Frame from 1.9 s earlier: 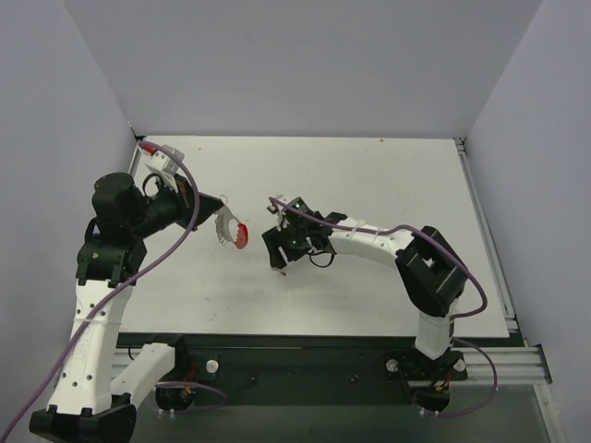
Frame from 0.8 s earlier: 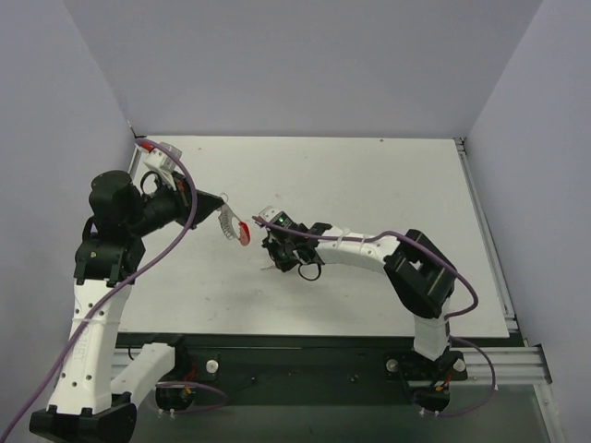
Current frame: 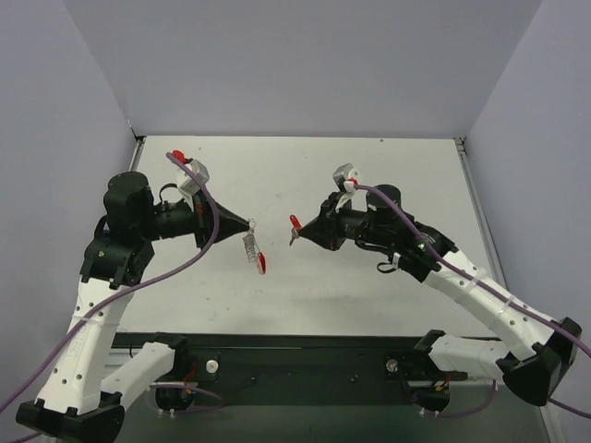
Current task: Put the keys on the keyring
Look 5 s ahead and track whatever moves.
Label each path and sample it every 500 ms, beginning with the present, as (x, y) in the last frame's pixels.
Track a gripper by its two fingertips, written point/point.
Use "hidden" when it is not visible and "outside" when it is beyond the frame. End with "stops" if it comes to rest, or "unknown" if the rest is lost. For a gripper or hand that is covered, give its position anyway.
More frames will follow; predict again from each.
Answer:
metal keyring holder with red handle: (255, 249) (271, 261) (277, 266) (280, 268) (276, 261) (265, 279) (278, 283) (279, 274) (275, 268) (276, 274) (277, 276)
key with red tag: (295, 229) (292, 234) (288, 237) (284, 238) (284, 238) (279, 244) (275, 244) stops
robot's left gripper: (249, 224)/(249, 224) (271, 239)/(271, 239) (279, 245)/(279, 245) (271, 247)/(271, 247) (269, 245)/(269, 245) (264, 253)/(264, 253) (278, 254)/(278, 254) (276, 249)/(276, 249) (268, 247)/(268, 247) (269, 251)/(269, 251) (271, 253)/(271, 253)
robot's right gripper: (299, 231)/(299, 231) (296, 236)/(296, 236) (295, 234)/(295, 234) (290, 238)/(290, 238) (291, 239)/(291, 239) (285, 242)/(285, 242) (279, 245)/(279, 245) stops

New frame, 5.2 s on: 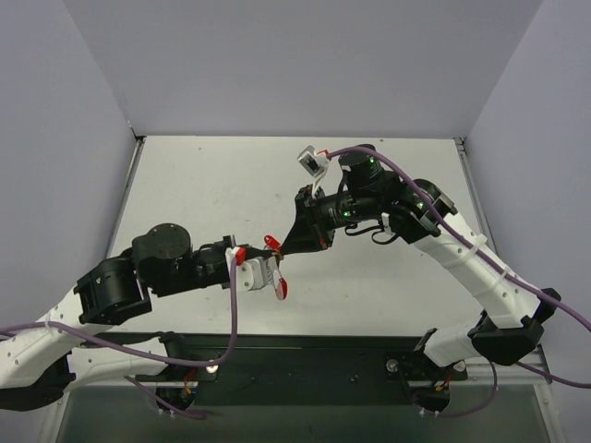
metal keyring holder with red handle: (277, 276) (279, 270) (277, 267) hidden hidden hidden hidden (289, 249) (302, 248) (312, 248) (316, 234)
key with red tag: (274, 246) (275, 243) (275, 239) (276, 237) (279, 232) (280, 227) (282, 222) (284, 218) (293, 220) (300, 219) hidden
robot's left gripper: (273, 252)/(273, 252) (273, 246)/(273, 246) (271, 242)/(271, 242) (272, 241)/(272, 241) (273, 236)/(273, 236) (277, 229)/(277, 229) (280, 228)/(280, 228) (283, 228)/(283, 228) (293, 231)/(293, 231) (300, 229)/(300, 229) (308, 220)/(308, 220)
robot's right gripper: (279, 249)/(279, 249) (279, 247)/(279, 247) (279, 245)/(279, 245) (279, 243)/(279, 243) (280, 237)/(280, 237) (281, 228)/(281, 228) (282, 224)/(282, 224) (283, 223)/(283, 223) (289, 228)/(289, 228) (295, 227)/(295, 226) (297, 234)/(299, 232)

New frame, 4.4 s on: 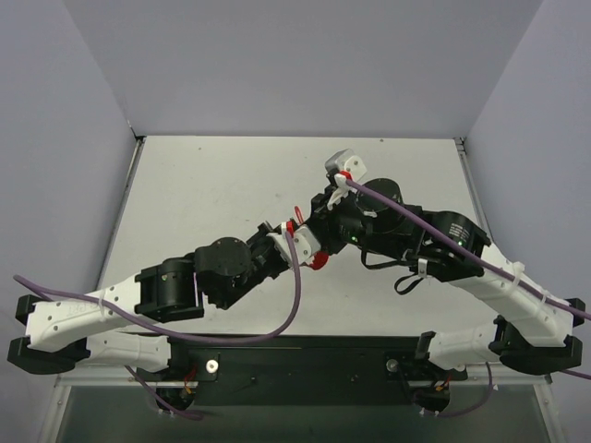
metal keyring holder with red handle: (312, 249) (315, 235) (319, 222) (297, 225) (255, 230) (233, 234) (210, 237) (188, 241) (198, 240) (209, 240) (208, 239)
key with red tag: (300, 219) hidden hidden (290, 286) (238, 315) stops
robot's left gripper: (299, 229)/(299, 229) (306, 223)/(306, 223) (312, 204)/(312, 204) (308, 205)/(308, 205) (236, 203)/(236, 203) (197, 226)/(197, 226) (179, 218)/(179, 218) (181, 216)/(181, 216) (192, 216)/(192, 216) stops
robot's right gripper: (295, 227)/(295, 227) (300, 227)/(301, 226) (285, 281)/(291, 265) (321, 269)/(331, 242) (290, 281)/(306, 255) (247, 324)/(257, 305) (230, 323)/(234, 312) (237, 324)/(240, 317) (235, 323)/(238, 315) (238, 318)/(244, 301) (242, 316)/(246, 304)

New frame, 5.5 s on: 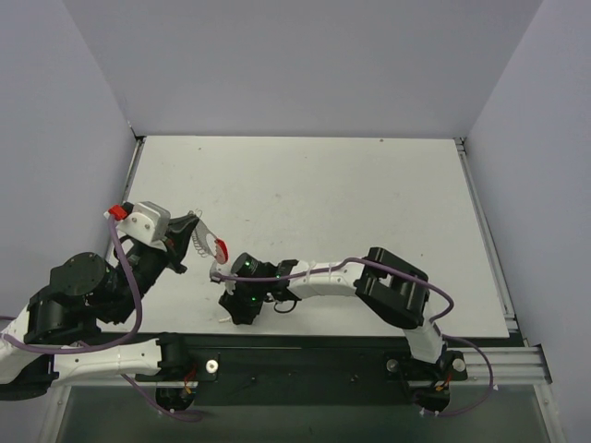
metal keyring holder with red handle: (209, 240) (213, 237) (232, 242) (274, 261) (289, 283) (299, 290) (296, 280) (295, 279) (293, 279) (290, 284) (295, 266)
key with red tag: (236, 315) (253, 308) (279, 286) (302, 254) (302, 272) (304, 274) (303, 275) (303, 274) (302, 274) (305, 276) (299, 270)
robot's left gripper: (200, 216)/(200, 216) (203, 215)/(203, 215) (221, 221)/(221, 221) (273, 247)/(273, 247) (292, 265)/(292, 265) (298, 267)/(298, 267) (293, 263)/(293, 263) (290, 263)/(290, 263) (295, 267)/(295, 267) (295, 262)/(295, 262) (299, 250)/(299, 250)
robot's right gripper: (236, 320)/(239, 312) (242, 308)/(242, 308) (278, 271)/(278, 271) (300, 243)/(300, 243) (301, 261)/(301, 261) (301, 263)/(301, 263) (302, 264)/(302, 264) (301, 265)/(301, 265) (298, 264)/(298, 264) (298, 262)/(298, 262) (295, 256)/(295, 256)

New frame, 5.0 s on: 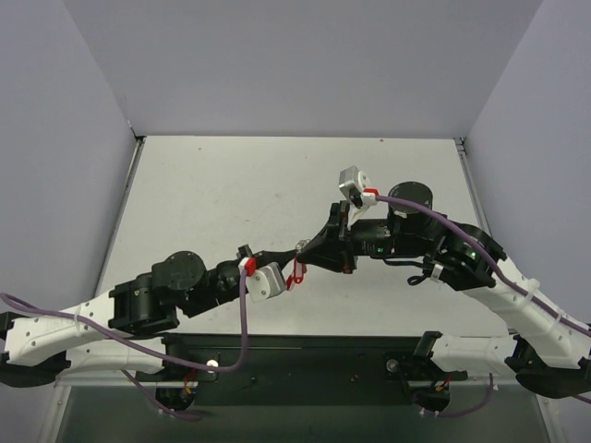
metal keyring holder with red handle: (295, 266) (306, 254) (303, 240) (306, 254) (310, 285) (309, 296) (306, 292) (303, 299) (306, 296) stops
key with red tag: (299, 269) (301, 259) (303, 246) (302, 253) (302, 277) (301, 289) stops
robot's left gripper: (299, 250)/(299, 250) (305, 237)/(305, 237) (307, 227)/(307, 227) (302, 230)/(302, 230) (310, 263)/(310, 263) (306, 276)/(306, 276) (302, 276)/(302, 276) (302, 275)/(302, 275) (305, 273)/(305, 273) stops
robot's right gripper: (295, 255)/(295, 255) (296, 248)/(296, 248) (287, 281)/(287, 269) (322, 291)/(320, 250) (310, 264)/(311, 239) (305, 268)/(305, 254) (307, 277)/(306, 263) (302, 276)/(301, 267) (303, 274)/(302, 268) (305, 271)/(305, 269) (306, 272)/(306, 266)

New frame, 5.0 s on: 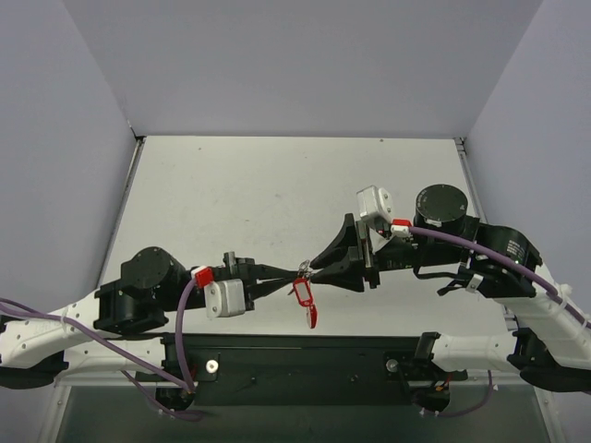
metal keyring holder with red handle: (307, 296) (306, 295) (304, 295) (306, 289) (301, 287) (309, 291) (319, 295) (311, 293) (304, 290) (300, 287) (300, 286)
key with red tag: (301, 291) (300, 286) (299, 281) (298, 274) (297, 272) (301, 274) (305, 276) (300, 273) (296, 271) (296, 268) (295, 265)
robot's left gripper: (307, 275)/(307, 275) (308, 275)/(308, 275) (303, 266)/(305, 279) (289, 256)/(295, 287) (255, 230)/(268, 269) (299, 212)/(310, 241) (289, 212)/(283, 219) (294, 239)/(293, 244) (301, 253)/(301, 256) stops
robot's right gripper: (307, 272)/(306, 264) (305, 269)/(305, 269) (303, 266)/(303, 266) (302, 261)/(302, 261) (302, 261)/(302, 261) (310, 267)/(310, 267) (316, 270)/(316, 270) (308, 268)/(308, 268) (307, 267)/(307, 267) stops

